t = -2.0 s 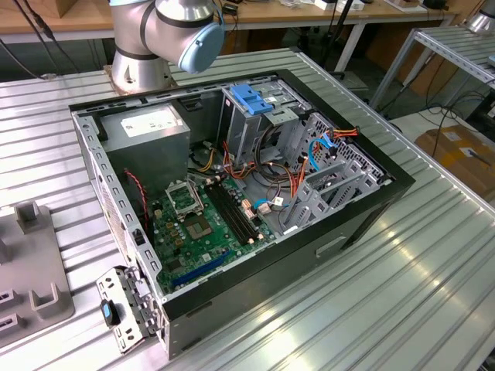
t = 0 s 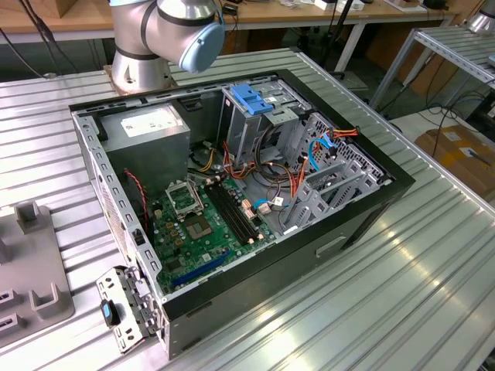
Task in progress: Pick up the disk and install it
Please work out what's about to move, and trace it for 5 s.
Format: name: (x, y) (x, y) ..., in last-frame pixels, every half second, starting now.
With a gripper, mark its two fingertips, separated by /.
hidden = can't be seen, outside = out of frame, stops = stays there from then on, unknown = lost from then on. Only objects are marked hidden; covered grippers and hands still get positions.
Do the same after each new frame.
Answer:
hard disk in blue caddy: hidden hidden hidden hidden hidden hidden (2, 123) (2, 123) (3, 122) (3, 120) (5, 113)

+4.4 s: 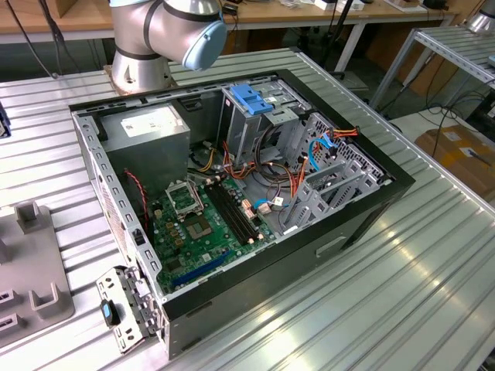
hard disk in blue caddy: (3, 121) (5, 115) (6, 110) (6, 108) (6, 105) (7, 103) (10, 92) (14, 82) (18, 73) (22, 70) (26, 69)

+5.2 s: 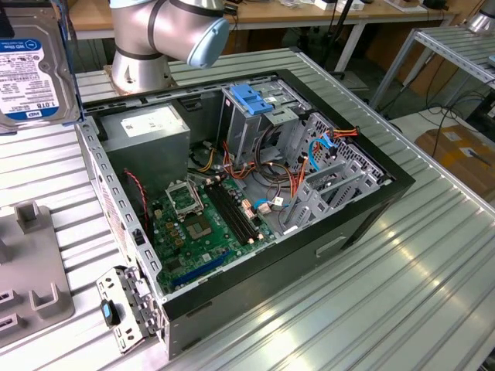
hard disk in blue caddy: (28, 68) (43, 66) (57, 64) (74, 61) (92, 59) (106, 58) (115, 57) (120, 56) (124, 56) (127, 56) (131, 55)
gripper: (4, 29)/(6, 42) (21, 28)/(25, 40) (48, 26)/(52, 37) (72, 24)/(78, 35) (94, 23)/(100, 33) (106, 22)/(112, 32) (116, 21)/(122, 32) (117, 21)/(123, 31) (117, 21)/(123, 31) (117, 21)/(123, 31) (124, 20)/(131, 31)

